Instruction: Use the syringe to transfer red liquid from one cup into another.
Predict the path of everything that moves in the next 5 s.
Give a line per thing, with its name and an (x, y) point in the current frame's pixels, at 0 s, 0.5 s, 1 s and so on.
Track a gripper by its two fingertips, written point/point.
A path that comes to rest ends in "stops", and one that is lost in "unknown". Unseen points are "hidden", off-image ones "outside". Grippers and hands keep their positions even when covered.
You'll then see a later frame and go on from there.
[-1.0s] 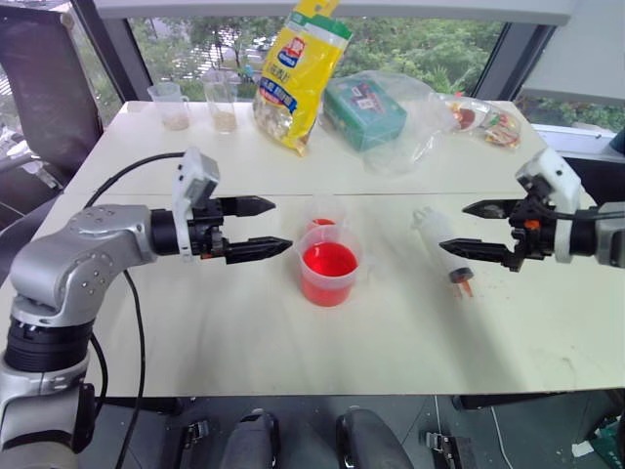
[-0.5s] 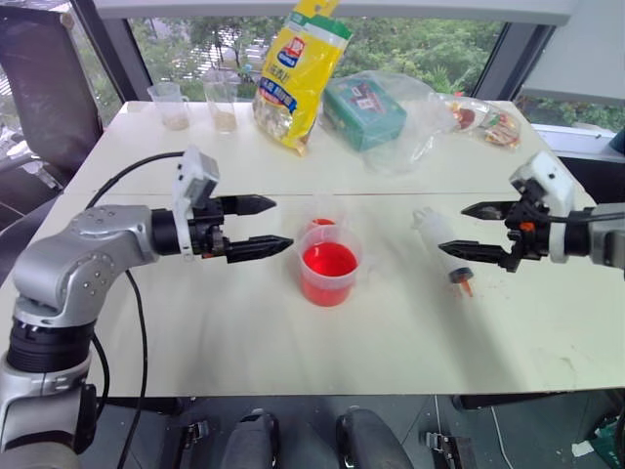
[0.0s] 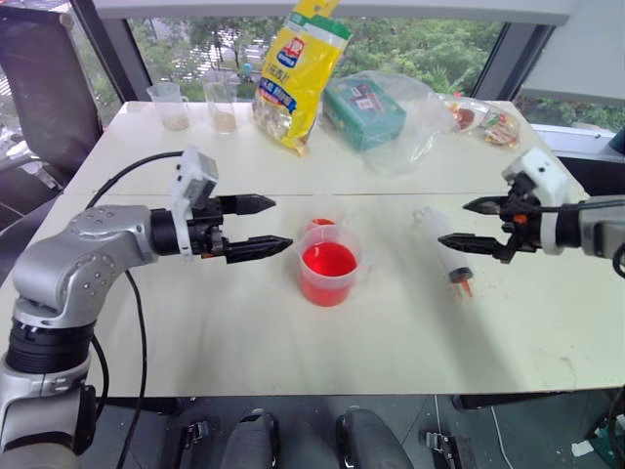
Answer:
large clear plastic syringe: (443, 248) (443, 248) (445, 242) (418, 214) (349, 156) (331, 218) (331, 220) (333, 222) (333, 223) (332, 219) (330, 216)
left gripper: (293, 241)/(276, 203) (298, 243)/(281, 204) (296, 244)/(277, 206) (292, 226)/(274, 189) (296, 201)/(279, 164) (307, 204)/(294, 164) (331, 218)/(319, 181) (343, 202)/(332, 179) (342, 186)/(336, 179) (340, 179)/(335, 172) (339, 173)/(333, 167)
right gripper: (436, 239)/(462, 206) (427, 238)/(458, 221) (420, 244)/(446, 231) (393, 216)/(421, 202) (322, 162)/(355, 142) (310, 216)/(339, 201) (311, 223)/(340, 204) stops

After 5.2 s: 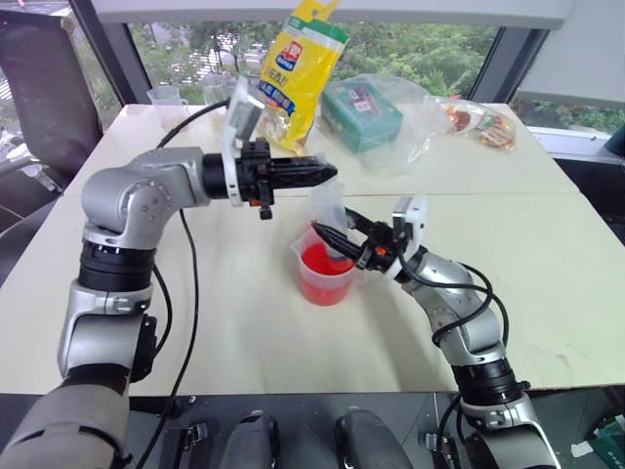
large clear plastic syringe: (329, 215) (324, 207) (327, 121) (325, 131) (320, 168) (321, 168) (322, 169) (322, 168) (323, 164) (323, 159) (392, 154)
left gripper: (338, 171)/(332, 165) (301, 182)/(284, 153) (277, 174)/(257, 147) (300, 160)/(279, 133) (333, 146)/(311, 119) (333, 134)/(316, 116) (334, 124)/(322, 115) (325, 128)/(313, 120) (304, 146)/(287, 129) (282, 164)/(260, 139) (292, 197)/(270, 168)
right gripper: (311, 223)/(340, 206) (304, 220)/(333, 202) (305, 127)/(337, 117) (303, 134)/(334, 125) (300, 169)/(327, 158) (302, 168)/(329, 158) (303, 169)/(330, 157) (304, 166)/(331, 154) (303, 160)/(332, 149) (303, 154)/(332, 145) (372, 149)/(401, 141)

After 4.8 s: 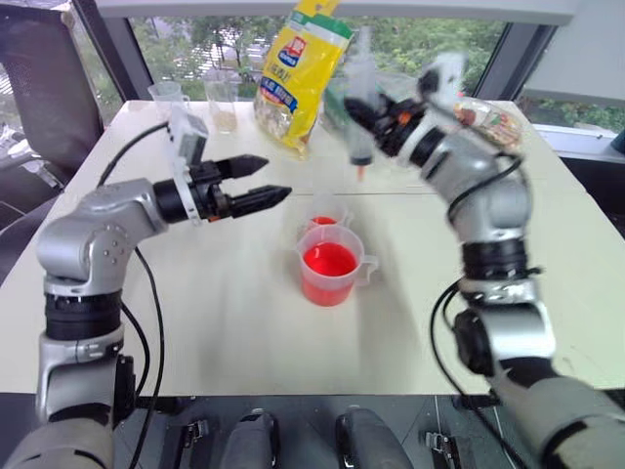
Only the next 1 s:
large clear plastic syringe: (361, 104) (437, 229) (437, 251)
left gripper: (292, 190)/(270, 161) (292, 208)/(270, 179) (292, 221)/(270, 190)
right gripper: (343, 102)/(373, 94) (415, 221)/(442, 211) (406, 248)/(444, 232)

